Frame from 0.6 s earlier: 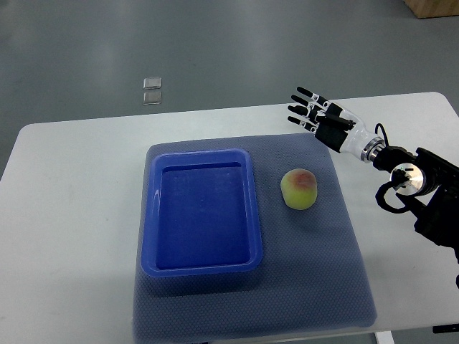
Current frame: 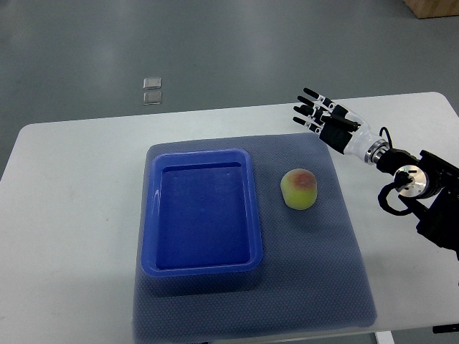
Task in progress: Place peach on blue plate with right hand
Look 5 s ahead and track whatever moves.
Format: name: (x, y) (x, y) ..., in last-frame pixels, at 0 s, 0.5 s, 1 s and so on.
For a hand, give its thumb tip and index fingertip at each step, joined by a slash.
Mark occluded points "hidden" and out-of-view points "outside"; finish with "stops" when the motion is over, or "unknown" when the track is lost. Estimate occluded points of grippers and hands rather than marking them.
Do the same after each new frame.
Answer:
yellow-red peach: (299, 189) (299, 189) (299, 189) (299, 189) (299, 189) (298, 189) (289, 183) (269, 160) (240, 181) (210, 201) (201, 210)
black and white five-fingered robot hand: (308, 113)/(304, 90) (294, 142)/(277, 109) (280, 172)/(250, 128) (293, 183)/(259, 144) (307, 194)/(268, 160) (315, 203)/(275, 173) (305, 195)/(270, 168) (286, 174)/(250, 146) (257, 193)/(219, 168) (229, 211)/(188, 190) (209, 198)/(165, 168)

